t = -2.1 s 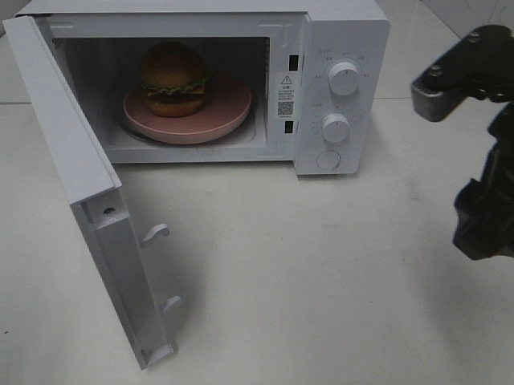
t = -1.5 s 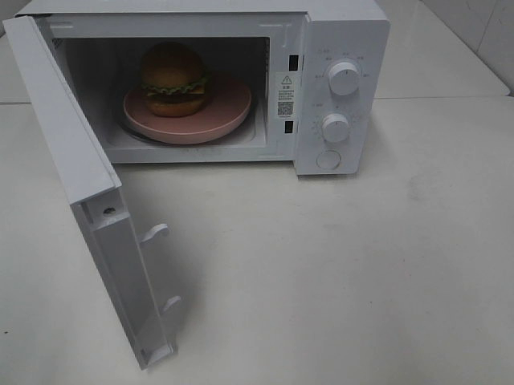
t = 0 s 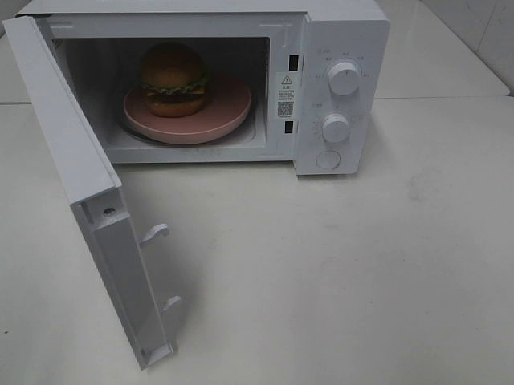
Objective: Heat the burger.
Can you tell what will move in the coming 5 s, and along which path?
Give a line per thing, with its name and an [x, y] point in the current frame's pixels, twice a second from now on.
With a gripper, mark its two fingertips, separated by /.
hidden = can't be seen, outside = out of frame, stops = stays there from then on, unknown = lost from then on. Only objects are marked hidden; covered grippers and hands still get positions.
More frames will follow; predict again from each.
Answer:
white microwave door: [87, 181] [87, 181] [87, 181] [87, 181] [87, 181] [87, 181] [87, 181] [87, 181] [122, 158] [164, 117] [169, 102]
left gripper: outside outside outside outside outside outside outside [22, 146]/[26, 153] [76, 132]/[81, 138] [128, 100]/[134, 105] [164, 80]/[170, 83]

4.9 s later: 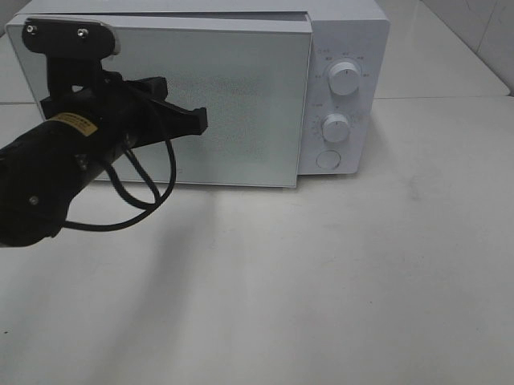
left gripper: [157, 82]/[164, 84] [188, 74]/[195, 76] [214, 76]/[222, 79] [215, 72]/[223, 75] [250, 121]/[260, 124] [196, 137]/[200, 145] [142, 154]/[140, 166] outside outside outside outside

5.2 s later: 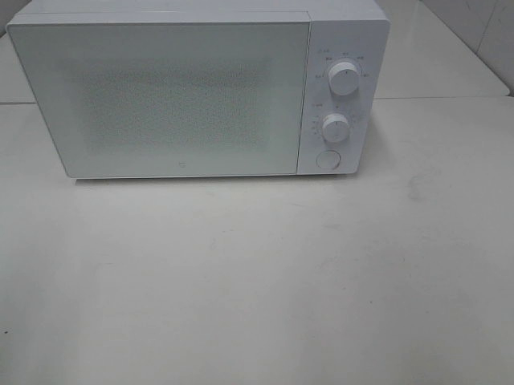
right gripper: outside outside outside outside outside outside outside outside [453, 83]/[485, 61] [405, 94]/[453, 85] [379, 117]/[449, 117]

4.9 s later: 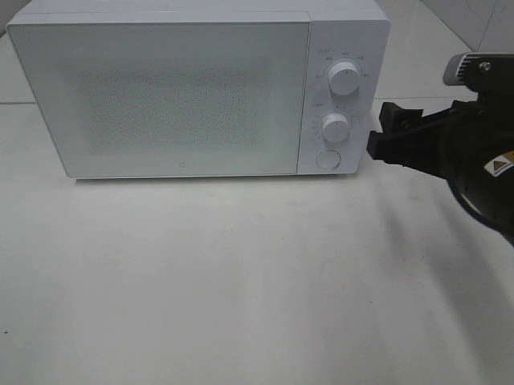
right gripper: [386, 109]/[455, 107] [363, 142]/[434, 144] [353, 153]/[421, 155] [328, 143]/[390, 144] [312, 128]/[367, 129] [311, 123]/[362, 124] [314, 123]/[357, 124] [321, 125]/[350, 126] [324, 123]/[348, 129] [326, 120]/[346, 134] [331, 115]/[341, 138]

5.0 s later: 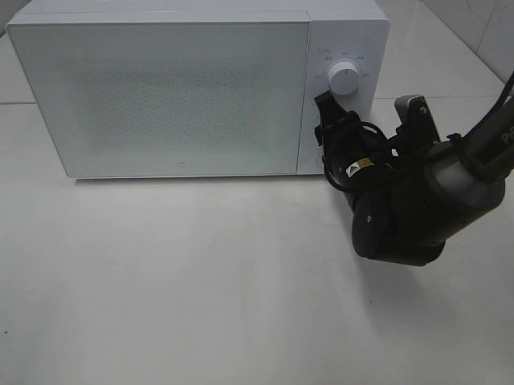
right gripper: [331, 115]/[341, 138] [336, 115]/[336, 139] [339, 115]/[332, 140] [340, 115]/[331, 140] [339, 115]/[331, 140] [342, 116]/[334, 153] [339, 116]/[339, 162] [325, 125]/[336, 168] [308, 192]/[315, 208] [335, 282]/[362, 277] [385, 314]/[421, 300]

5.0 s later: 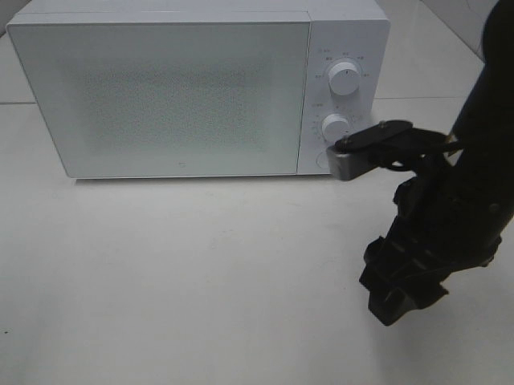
right gripper: [383, 318]/[418, 304] [434, 271]/[471, 276] [498, 274]/[512, 292] outside outside outside outside outside [475, 82]/[512, 66] [457, 95]/[505, 82] [424, 119]/[489, 114]

